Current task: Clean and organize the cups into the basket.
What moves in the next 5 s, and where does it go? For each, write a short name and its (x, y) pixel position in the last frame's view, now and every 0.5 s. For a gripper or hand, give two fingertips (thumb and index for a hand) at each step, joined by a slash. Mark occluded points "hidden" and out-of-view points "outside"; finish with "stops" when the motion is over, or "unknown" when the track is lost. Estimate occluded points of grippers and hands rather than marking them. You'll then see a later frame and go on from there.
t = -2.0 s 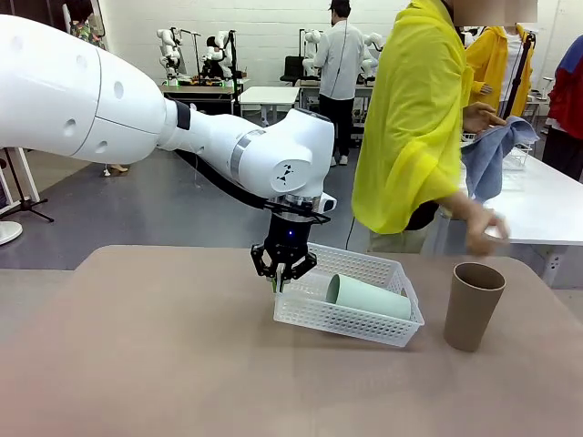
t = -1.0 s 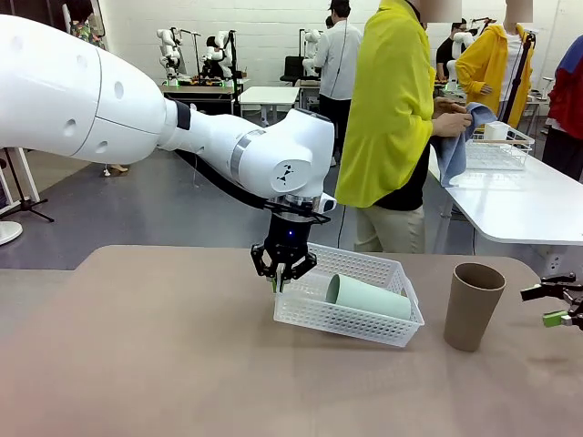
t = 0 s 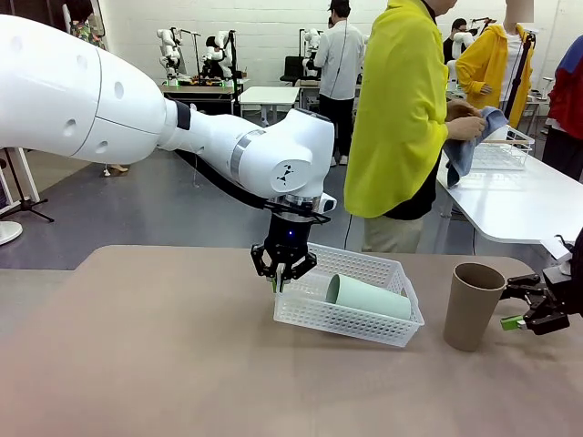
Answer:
brown cup: (473, 306) (473, 306) (473, 306) (473, 306) (473, 306) (473, 307) (475, 301) (483, 245) (485, 227) (472, 230) (441, 235)
blue towel: (470, 143) (477, 148) (472, 146) (476, 152) (480, 140) (487, 122) (482, 113) (487, 116) stops
hand on the left: (473, 106)/(482, 114) (486, 93)/(497, 99) (470, 110)/(479, 116) (472, 108)/(482, 115) (485, 88)/(494, 94) (477, 84)/(487, 87) outside (473, 81)/(481, 84) outside (474, 86)/(483, 87) outside
hand on the right: (477, 117)/(486, 122) (489, 115)/(499, 124) (482, 116)/(490, 126) (487, 116)/(496, 127) (492, 106)/(501, 114) (481, 89)/(491, 91) (477, 78)/(488, 80) (476, 82)/(486, 82) (480, 84)/(491, 88) stops
robot's right gripper: (493, 299)/(505, 325) (487, 302)/(502, 327) (482, 305)/(500, 329) (473, 307)/(491, 332) (461, 309)/(481, 334) (455, 320)/(460, 325) (457, 304)/(475, 325) (466, 238)/(479, 258) (466, 234)/(477, 253) (456, 236)/(465, 255) (438, 237)/(442, 257)

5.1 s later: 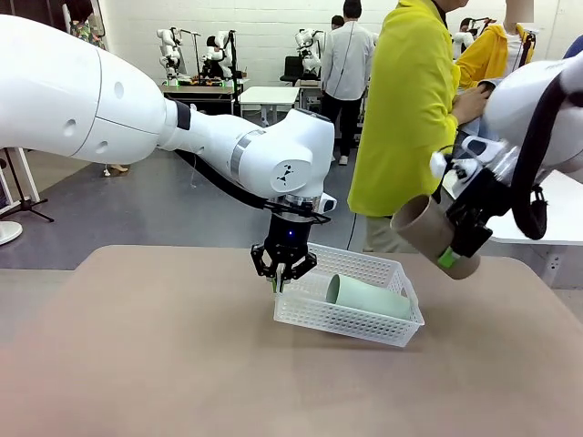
brown cup: (435, 236) (426, 259) (427, 259) (402, 250) (379, 244) (369, 248) (369, 254) (366, 268) (363, 277) stops
blue towel: (485, 120) (487, 112) (487, 115) hidden hidden (496, 119) (494, 117) (496, 119) (494, 123) (488, 129) (485, 133)
hand on the right: (481, 87)/(490, 92) (478, 83)/(488, 85) (479, 86)/(489, 89) outside outside outside (488, 88)/(498, 91) (492, 89)/(503, 93) (493, 90)/(504, 94) (490, 91)/(499, 94) (476, 88)/(486, 90)
robot's right gripper: (439, 245)/(443, 265) (432, 263)/(437, 286) (435, 263)/(439, 285) (415, 257)/(420, 280) (384, 244)/(390, 265) (371, 250)/(379, 270) (375, 257)/(382, 276) (371, 266)/(379, 286) (371, 263)/(379, 285) (399, 240)/(406, 265) (520, 261)/(536, 296)

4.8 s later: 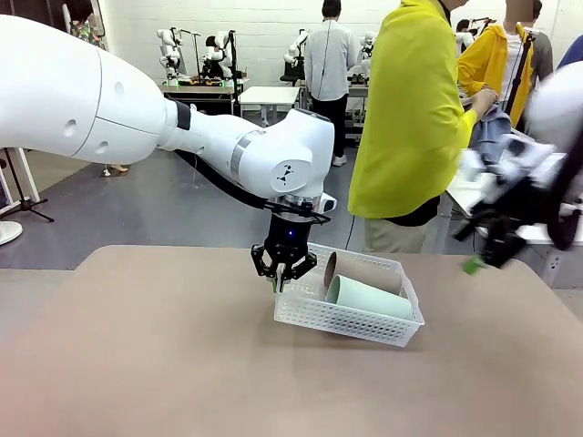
brown cup: hidden (473, 103) (479, 110) (495, 152) (511, 195) (499, 252) (470, 294) (465, 300) stops
blue towel: (488, 135) (483, 132) (486, 132) (488, 141) (490, 150) (492, 157) (490, 158) (484, 152) (462, 143) (451, 143) (455, 147)
hand on the left: outside outside outside outside outside (499, 103)/(510, 117) (498, 104)/(508, 117) (490, 99)/(499, 113) (469, 98)/(477, 108) (459, 98)/(467, 106) (464, 100)/(472, 108)
hand on the right: (487, 89)/(497, 94) (472, 88)/(482, 88) (501, 99)/(515, 104) (508, 142)/(520, 152) (516, 185)/(525, 199) (490, 242)/(497, 261) (454, 276)/(456, 305) (504, 219)/(511, 237) (483, 144)/(492, 152) (465, 114)/(475, 119) (471, 116)/(481, 121)
robot's right gripper: (469, 243)/(477, 274) (566, 266)/outside (564, 253)/outside (565, 245)/outside (566, 247)/outside (565, 247)/outside (565, 247)/outside (562, 248)/outside (531, 271)/(550, 297) (496, 287)/(511, 313) (486, 288)/(498, 313)

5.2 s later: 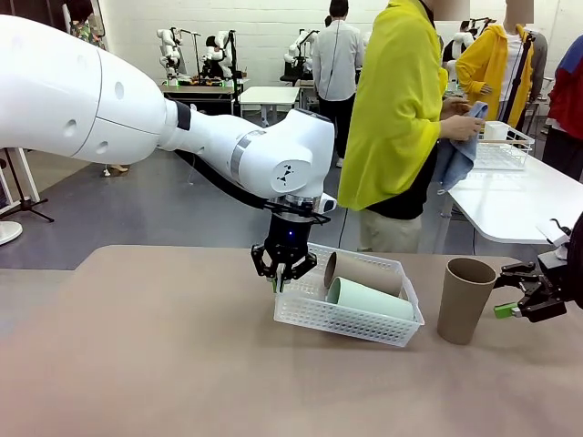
brown cup: (465, 300) (465, 300) (465, 300) (464, 300) (464, 300) (477, 260) (490, 220) (492, 198) (457, 217) (415, 248) (400, 259)
blue towel: (458, 148) (473, 154) (476, 160) (498, 152) (531, 148) hidden hidden hidden (539, 198) (537, 198) (534, 199)
hand on the left: (467, 101)/(475, 109) (483, 107)/(490, 114) (486, 101)/(494, 108) (496, 95)/(503, 103) (528, 93)/(534, 98) outside outside outside outside (523, 170)/(517, 182) outside
hand on the right: (475, 117)/(485, 122) (493, 116)/(503, 119) (515, 102)/(523, 107) (545, 94)/(552, 100) (581, 106)/(581, 111) outside outside outside (575, 193)/(572, 203) outside outside
robot's right gripper: (486, 288)/(498, 313) (481, 290)/(493, 316) (467, 298)/(482, 323) (450, 307)/(462, 326) (448, 307)/(458, 322) (462, 266)/(472, 285) (488, 200)/(492, 216) (483, 208)/(488, 224) (451, 222)/(458, 245) (423, 262)/(431, 283) (411, 262)/(419, 281)

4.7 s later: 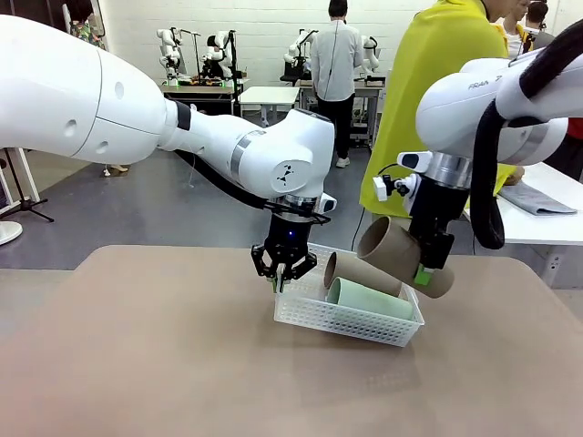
brown cup: (404, 258) (396, 260) (388, 263) (383, 265) (380, 266) (378, 268) (376, 269) stops
hand on the right: outside outside outside (546, 187)/(553, 192) outside outside outside outside outside outside (437, 241)/(444, 246)
robot's right gripper: (411, 263)/(420, 282) (412, 262)/(420, 281) (398, 260)/(411, 281) (387, 269)/(398, 290) (381, 265)/(391, 285) (381, 271)/(392, 292) (380, 267)/(392, 291) (386, 251)/(398, 274) (423, 229)/(438, 256) (535, 245)/(564, 274) (558, 258)/outside

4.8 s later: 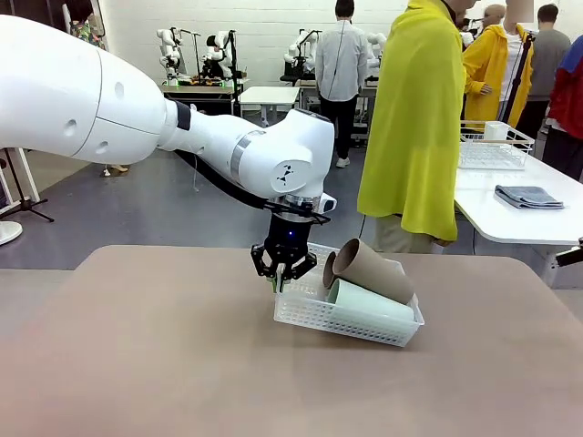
brown cup: (362, 278) (362, 278) (362, 278) (362, 278) (362, 278) (362, 278) (349, 278) (323, 280) (284, 278) (252, 273) (248, 269)
brown cup: (373, 271) (373, 271) (373, 271) (373, 271) (373, 271) (373, 271) (361, 272) (333, 274) (290, 272) (257, 266) (252, 263)
mint green cup: (370, 305) (370, 305) (370, 305) (370, 305) (370, 305) (370, 305) (355, 306) (325, 309) (281, 307) (249, 300) (243, 297)
white plastic basket: (348, 297) (348, 297) (348, 297) (348, 297) (348, 297) (348, 297) (333, 296) (302, 296) (257, 294) (224, 287) (218, 282)
robot's left gripper: (278, 291)/(275, 291) (278, 291)/(275, 291) (278, 291)/(275, 291) (278, 291)/(275, 291) (278, 291)/(275, 291) (278, 291)/(275, 291) (271, 287)/(269, 286) (235, 285)/(233, 284) (190, 282)/(187, 281) (165, 283)/(162, 283) (167, 280)/(164, 280)
robot's right gripper: (562, 262)/outside (553, 255)/outside (555, 255)/outside (560, 248)/outside outside outside outside outside outside outside outside

